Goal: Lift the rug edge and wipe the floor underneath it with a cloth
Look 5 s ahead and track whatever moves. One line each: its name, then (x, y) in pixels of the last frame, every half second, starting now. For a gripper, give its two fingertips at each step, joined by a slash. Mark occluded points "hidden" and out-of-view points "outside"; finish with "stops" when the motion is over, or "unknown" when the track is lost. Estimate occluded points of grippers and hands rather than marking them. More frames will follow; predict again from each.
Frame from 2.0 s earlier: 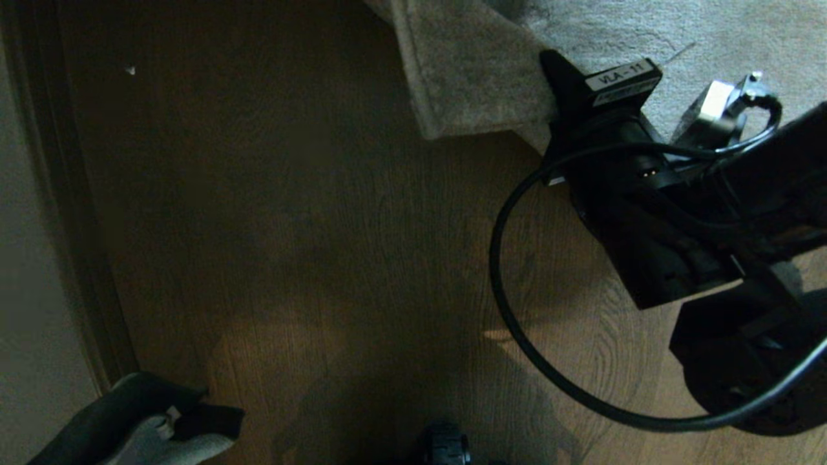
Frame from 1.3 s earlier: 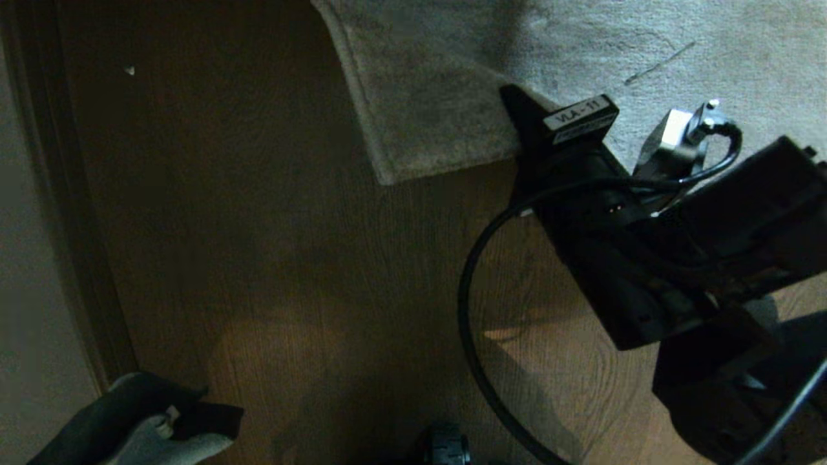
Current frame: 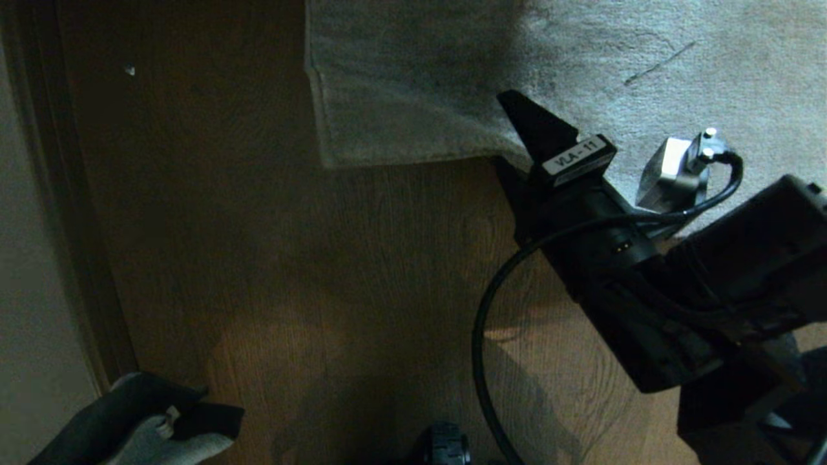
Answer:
robot's right gripper: (478, 101)/(477, 162) (460, 138)/(468, 197) (424, 196)/(447, 242) (422, 226)/(443, 258) (445, 249)/(446, 250) (469, 256)/(470, 257) (491, 236)/(492, 237) (482, 221)/(483, 222) (471, 215)/(472, 216) (474, 212)/(474, 213) (476, 224)/(477, 225)

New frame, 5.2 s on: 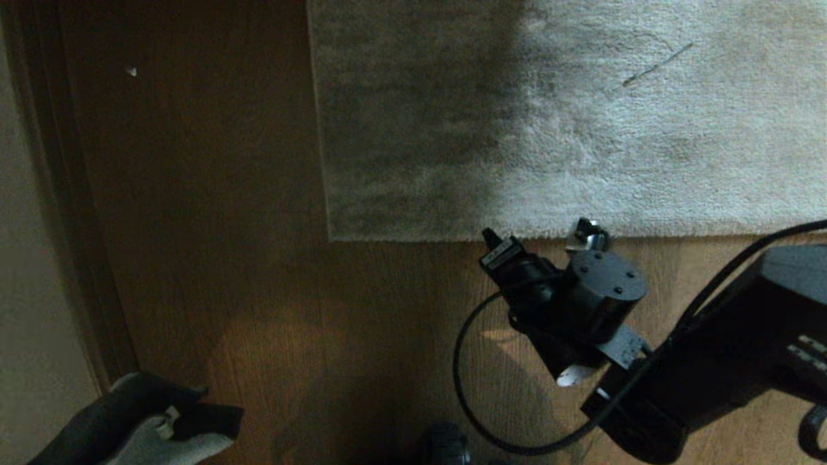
gray cleaning cloth: (137, 429) (137, 429) (137, 429) (137, 429) (137, 429) (137, 429) (137, 429) (137, 429) (137, 429) (134, 427) (117, 417)
robot's right gripper: (469, 233)/(470, 233) (479, 264)/(480, 265) (544, 287)/(546, 287) (672, 279)/(674, 279) (791, 286)/(793, 286) (815, 398)/(818, 398) outside outside stops

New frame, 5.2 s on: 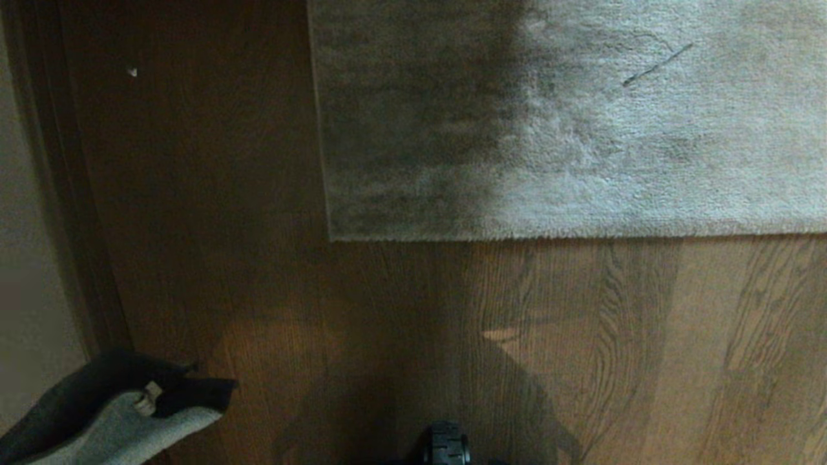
gray cleaning cloth: (110, 413) (95, 372) (127, 298) (161, 273) (195, 246) (208, 231) (207, 226) stops
robot's left gripper: outside outside (58, 320)/(62, 319) (116, 278)/(120, 278) (150, 257)/(153, 257) (167, 214)/(170, 213) (142, 220)/(145, 219) (117, 229)/(153, 222) (97, 238)/(159, 226) (69, 252)/(148, 237) (45, 277)/(136, 259)

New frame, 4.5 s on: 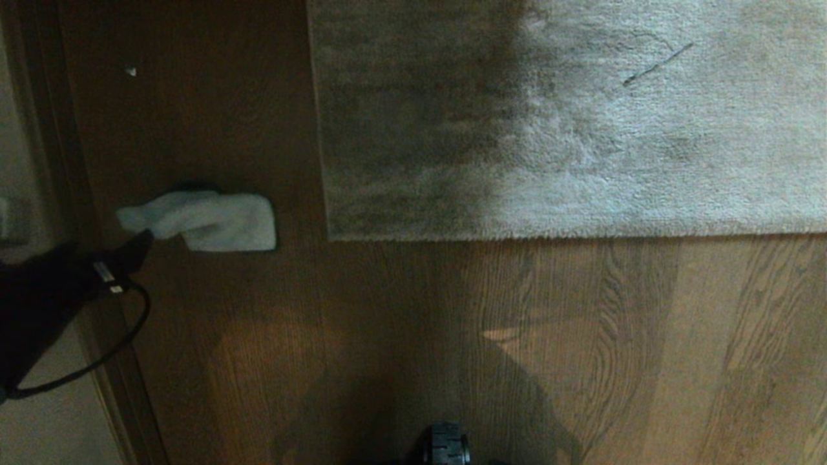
robot's left gripper: (71, 250)/(149, 235) (45, 275)/(136, 257) (59, 293)/(127, 281) (85, 298)/(88, 298) (97, 309)/(99, 309) (93, 332)/(95, 332) (106, 383)/(108, 383) (86, 452)/(89, 453) outside outside outside

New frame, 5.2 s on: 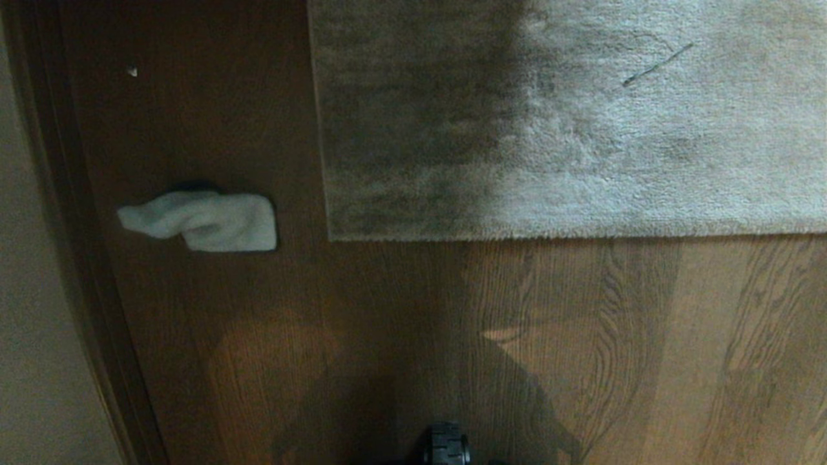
gray rug: (569, 119) (569, 119) (569, 119) (572, 120) (578, 126) (585, 136) (591, 151) (596, 166) (599, 182) (600, 197) (601, 214)
gray cleaning cloth: (205, 220) (205, 220) (205, 220) (212, 224) (228, 233) (248, 248) (264, 263) (276, 279) (285, 294) (292, 310) (298, 327)

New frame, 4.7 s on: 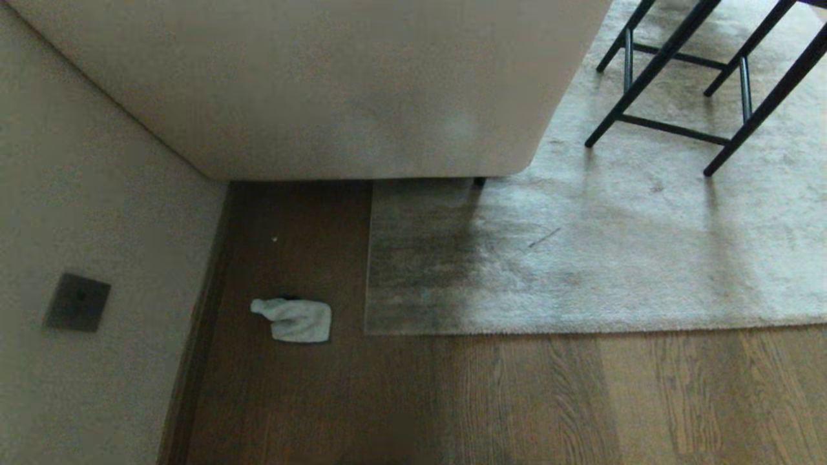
gray rug: (601, 204) (601, 222) (600, 239) (598, 261) (594, 284) (592, 298) stops
gray cleaning cloth: (295, 318) (300, 336) (305, 353) (308, 371) (310, 389) (310, 402) stops

